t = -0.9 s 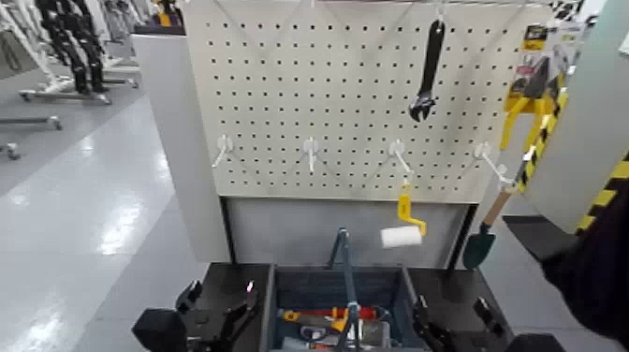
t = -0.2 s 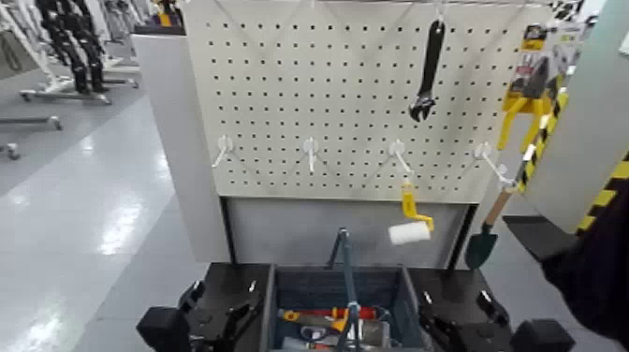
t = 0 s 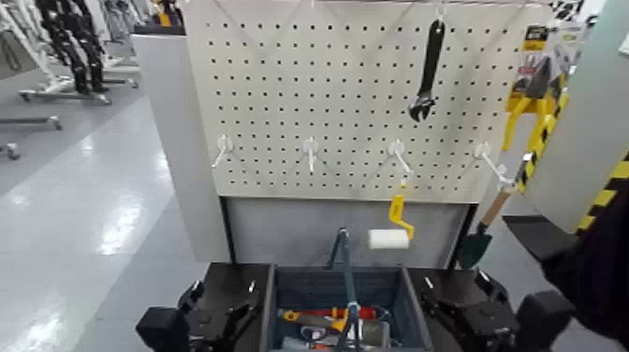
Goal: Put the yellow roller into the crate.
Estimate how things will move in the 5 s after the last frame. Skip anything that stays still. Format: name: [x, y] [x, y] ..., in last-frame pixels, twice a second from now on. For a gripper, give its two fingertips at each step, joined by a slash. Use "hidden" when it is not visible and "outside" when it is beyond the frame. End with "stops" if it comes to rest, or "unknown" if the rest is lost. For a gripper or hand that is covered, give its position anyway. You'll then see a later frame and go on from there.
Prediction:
robot's right gripper: [424, 289]/[478, 280] [422, 257]/[469, 240] [416, 237]/[456, 216] [405, 227]/[439, 203] [395, 223]/[424, 198] [387, 220]/[411, 197] [382, 214]/[394, 202] [385, 205]/[386, 205] [387, 203]/[387, 202] [388, 203]/[388, 202] [395, 200]/[396, 199]

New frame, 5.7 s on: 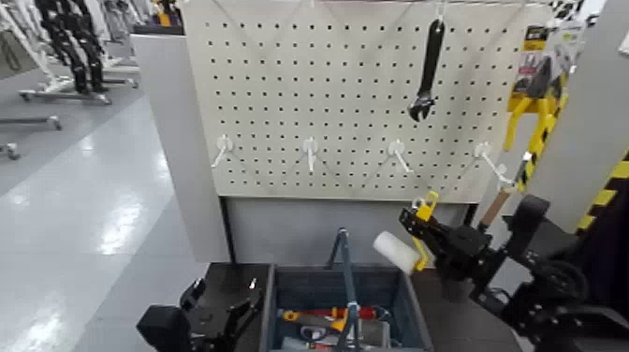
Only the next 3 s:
yellow paint roller: [410, 240] [401, 266] [386, 304] [374, 334] stops
robot's right gripper: [405, 217]/[405, 217] [397, 245]/[397, 245] [378, 262]/[379, 262] [369, 270]/[381, 267] [385, 266]/[421, 253] [401, 264]/[453, 253] [416, 282]/[476, 275]

